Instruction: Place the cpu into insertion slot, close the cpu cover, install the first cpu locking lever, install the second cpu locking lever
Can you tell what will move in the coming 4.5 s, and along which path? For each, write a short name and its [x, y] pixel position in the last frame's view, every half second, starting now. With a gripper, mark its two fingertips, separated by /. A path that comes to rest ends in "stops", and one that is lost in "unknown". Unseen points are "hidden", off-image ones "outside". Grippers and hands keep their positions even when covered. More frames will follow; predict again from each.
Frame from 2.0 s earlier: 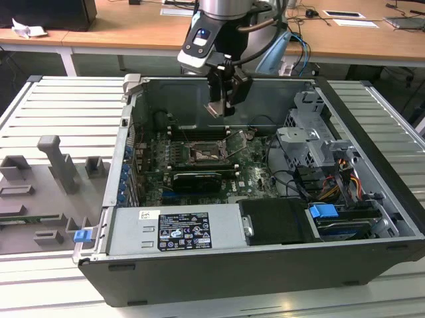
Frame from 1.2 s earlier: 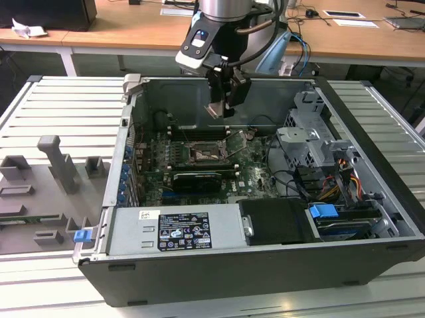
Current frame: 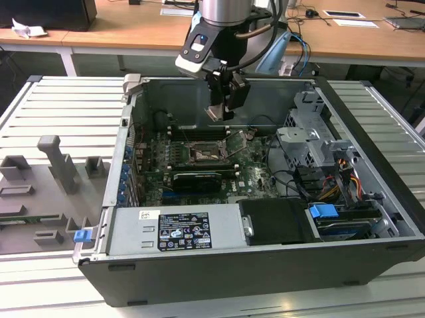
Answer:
silver CPU chip: [218, 112] [218, 113] [217, 115] [217, 116] [217, 118] [216, 119] [216, 121] [216, 122] stops
gripper: [227, 123]/[217, 110] [227, 124]/[216, 111] [226, 125]/[216, 112] [226, 126]/[216, 113] [226, 128]/[216, 115] [226, 130]/[216, 117] [225, 131]/[216, 118] [225, 132]/[216, 119] [225, 133]/[216, 119] [224, 136]/[216, 123]

